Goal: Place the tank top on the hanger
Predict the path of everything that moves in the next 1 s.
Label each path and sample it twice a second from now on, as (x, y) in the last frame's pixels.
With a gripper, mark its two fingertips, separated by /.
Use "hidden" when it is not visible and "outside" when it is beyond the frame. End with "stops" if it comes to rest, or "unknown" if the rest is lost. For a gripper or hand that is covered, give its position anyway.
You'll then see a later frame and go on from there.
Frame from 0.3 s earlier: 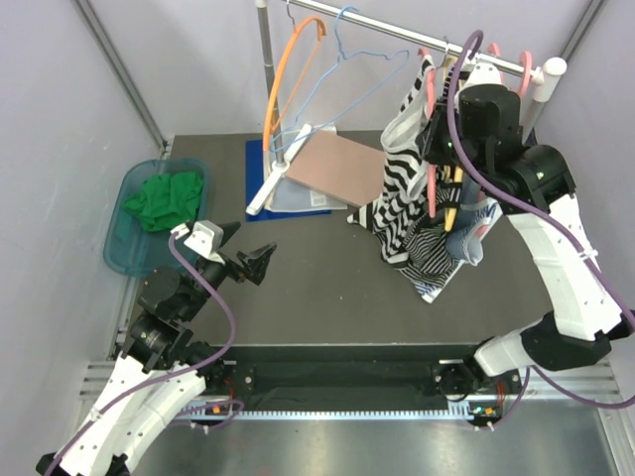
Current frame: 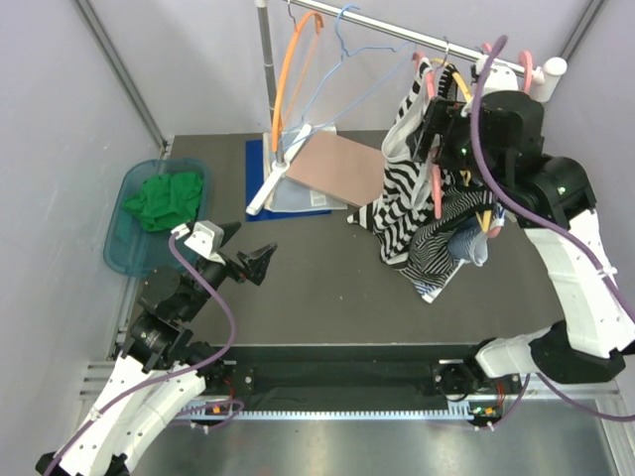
robot's left gripper: (241, 223)/(275, 242) (238, 222)/(273, 240) (213, 223)/(251, 229)
robot's right gripper: (409, 138)/(445, 141) (423, 148)/(466, 144) (406, 206)/(439, 178)

